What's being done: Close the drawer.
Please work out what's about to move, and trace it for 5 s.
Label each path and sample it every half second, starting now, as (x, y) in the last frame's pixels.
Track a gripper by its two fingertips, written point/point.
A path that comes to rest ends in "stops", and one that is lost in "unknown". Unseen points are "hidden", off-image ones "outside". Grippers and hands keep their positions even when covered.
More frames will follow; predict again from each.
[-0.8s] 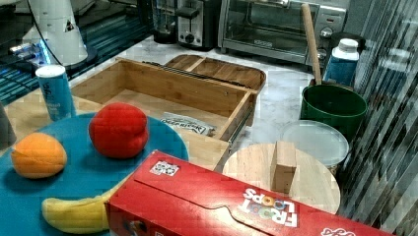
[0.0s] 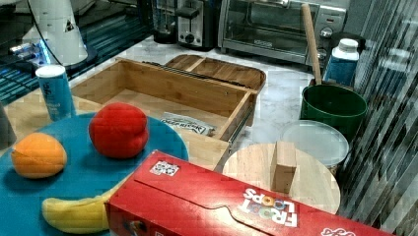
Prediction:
wooden drawer with black handle: (164, 106) (164, 106) (164, 106) (164, 106) (164, 106) (163, 107) (156, 115) (142, 131) (128, 147) (115, 162) (114, 163)
robot gripper: outside outside (217, 27)/(234, 23) (217, 36)/(229, 34) (217, 52)/(220, 53) (200, 66)/(202, 67) (184, 79)/(187, 80) (172, 91)/(175, 92) (160, 103)/(163, 104) (149, 119)/(152, 119) (150, 123)/(153, 123)

